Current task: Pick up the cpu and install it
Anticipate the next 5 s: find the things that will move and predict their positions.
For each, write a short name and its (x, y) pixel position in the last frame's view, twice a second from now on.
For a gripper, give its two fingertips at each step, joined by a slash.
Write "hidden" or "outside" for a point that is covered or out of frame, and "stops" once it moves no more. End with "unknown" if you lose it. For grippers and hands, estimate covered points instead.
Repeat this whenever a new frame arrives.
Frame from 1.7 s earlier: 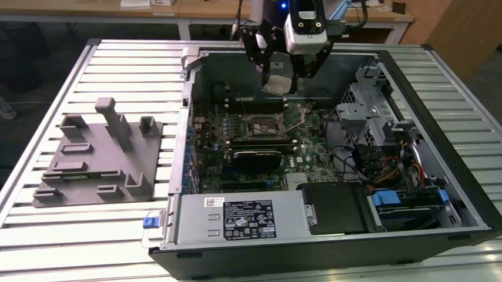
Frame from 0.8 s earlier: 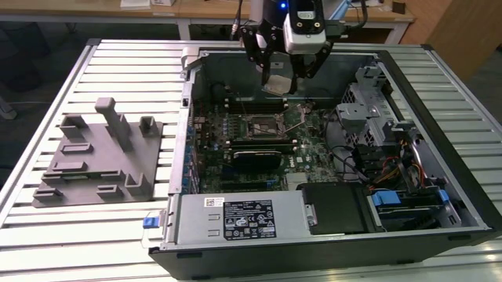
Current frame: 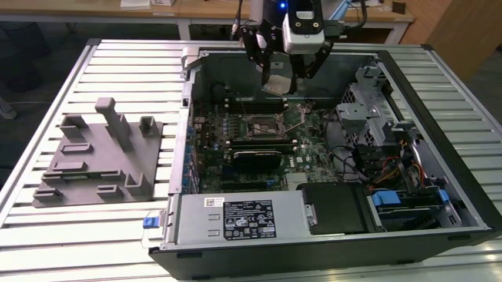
gripper: (290, 97)/(267, 89) (289, 97)/(266, 89) (288, 97)/(266, 89) (287, 98)/(265, 89) (286, 99)/(266, 89) (286, 100)/(266, 89) (285, 101)/(266, 89) (284, 102)/(267, 89) stops

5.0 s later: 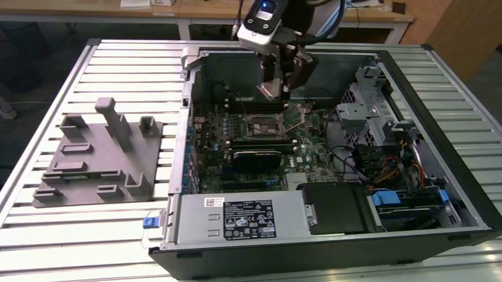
silver CPU chip: (272, 89) (272, 92) (271, 94) (271, 96) (271, 99) (270, 101) (270, 103) (269, 105) (269, 107) stops
gripper: (281, 104)/(268, 90) (280, 107)/(269, 91) (278, 109)/(269, 94) (278, 111)/(270, 96) (277, 114)/(270, 98) (276, 116)/(269, 101) (274, 118)/(269, 103) (273, 119)/(268, 104) (271, 122)/(268, 107) stops

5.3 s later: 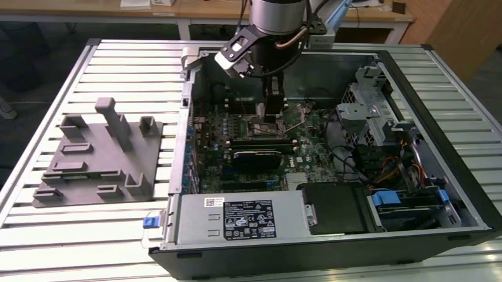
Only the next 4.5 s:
silver CPU chip: (267, 110) (267, 112) (266, 114) (265, 115) (265, 117) stops

